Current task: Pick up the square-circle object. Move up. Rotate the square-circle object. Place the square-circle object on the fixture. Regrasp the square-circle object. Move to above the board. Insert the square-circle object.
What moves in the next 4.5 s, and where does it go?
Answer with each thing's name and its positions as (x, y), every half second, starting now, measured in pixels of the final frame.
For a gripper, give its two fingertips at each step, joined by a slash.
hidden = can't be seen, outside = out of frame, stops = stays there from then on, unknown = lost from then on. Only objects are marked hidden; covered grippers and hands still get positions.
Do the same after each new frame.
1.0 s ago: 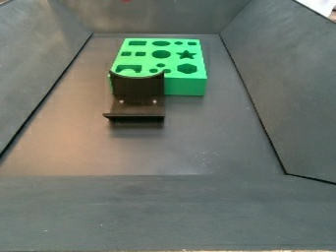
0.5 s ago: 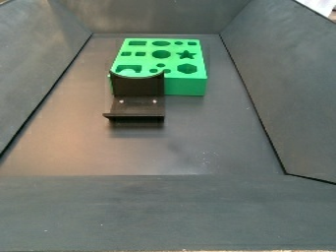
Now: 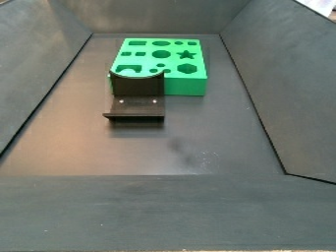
red square-circle peg: hidden hidden hidden hidden (193, 0) (187, 7) (183, 14) (183, 21) (187, 25) (191, 31)
gripper: outside outside outside outside outside outside (175, 10)/(189, 10) (176, 17)/(189, 16) (179, 20)/(192, 20) (184, 26)/(197, 26)

